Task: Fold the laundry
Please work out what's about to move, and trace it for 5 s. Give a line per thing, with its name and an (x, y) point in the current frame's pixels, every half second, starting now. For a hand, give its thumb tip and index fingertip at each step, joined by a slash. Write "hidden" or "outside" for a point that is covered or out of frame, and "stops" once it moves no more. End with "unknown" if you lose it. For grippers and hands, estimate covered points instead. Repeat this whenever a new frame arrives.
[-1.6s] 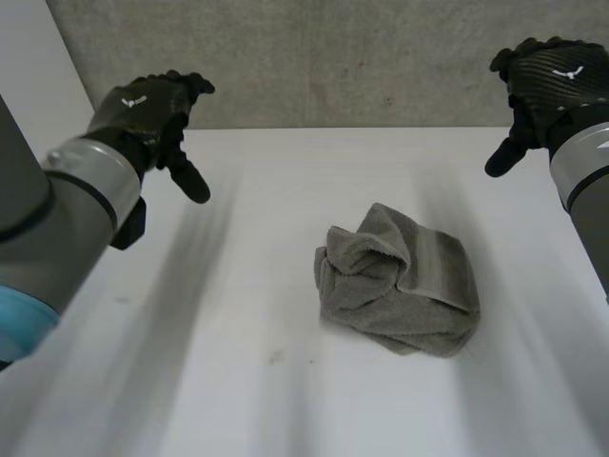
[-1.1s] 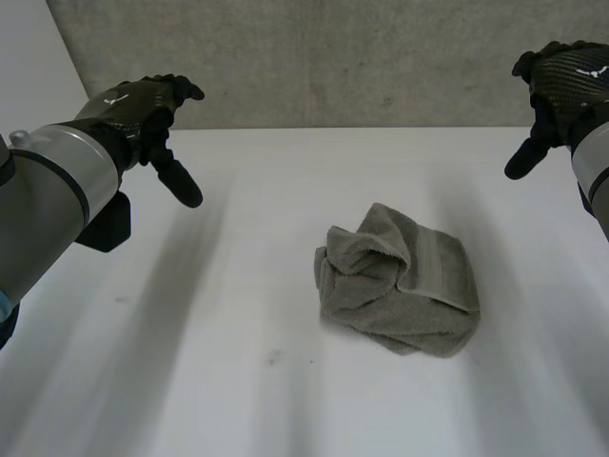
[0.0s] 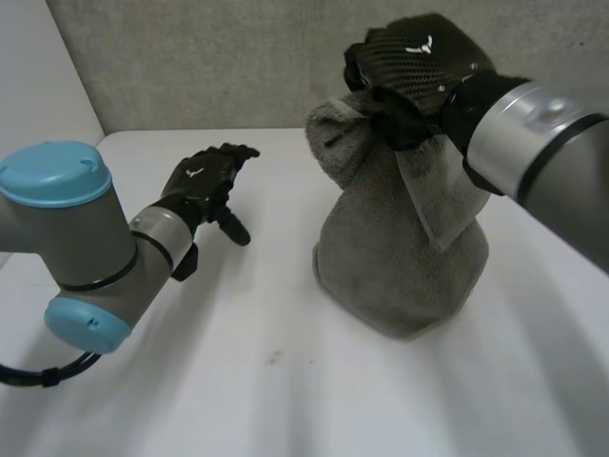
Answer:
gray towel: (400, 227) (396, 231) (393, 235) (382, 244) (333, 155) (298, 207) (289, 296) (282, 318) (280, 323) (278, 325) (308, 286)
left robot hand: (245, 241)/(257, 154) (238, 220)/(247, 137) (232, 200)/(237, 120) (291, 260)/(298, 211) (249, 164)/(256, 134) (206, 209)/(215, 184) (188, 307)/(202, 257) (142, 314)/(160, 219) (135, 314)/(151, 213) (137, 313)/(151, 214) (140, 317)/(155, 217)
right robot hand: (371, 106)/(355, 89) (386, 103)/(369, 87) (400, 99)/(383, 85) (400, 102)/(376, 83) (444, 58)/(427, 35) (442, 210)/(424, 185) (403, 326)/(372, 288) (376, 316)/(332, 260) (328, 298)/(292, 253) (274, 278)/(251, 251) (445, 178)/(435, 154)

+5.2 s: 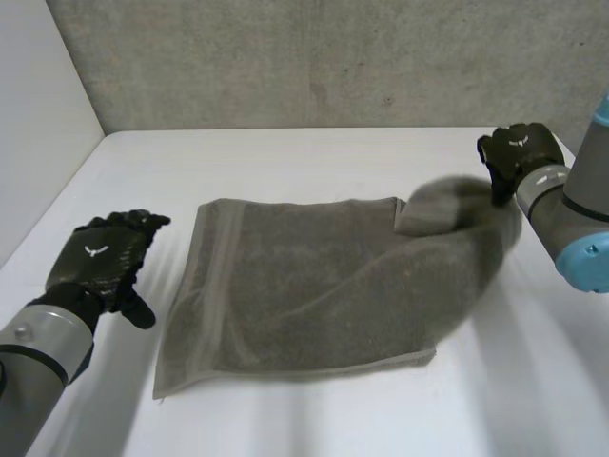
gray towel: (322, 283) (321, 284) (327, 279) (341, 248) (322, 208) (296, 244) (288, 280) (288, 285) stops
left robot hand: (149, 323)/(167, 221) (188, 363)/(210, 288) (208, 357)/(228, 313) (213, 241)/(228, 218) (239, 96)/(260, 70) (222, 121)/(243, 98) (200, 181)/(217, 163) (193, 200)/(209, 183) (190, 212)/(205, 197) (188, 213)/(202, 198) (190, 217)/(203, 202)
right robot hand: (499, 202)/(484, 162) (483, 276)/(456, 212) (489, 320)/(453, 243) (505, 342)/(461, 273) (500, 339)/(458, 275) (473, 296)/(437, 233) (438, 272)/(410, 219) (411, 261)/(395, 221) (394, 252)/(384, 221) (398, 238)/(385, 207) (395, 244)/(385, 226)

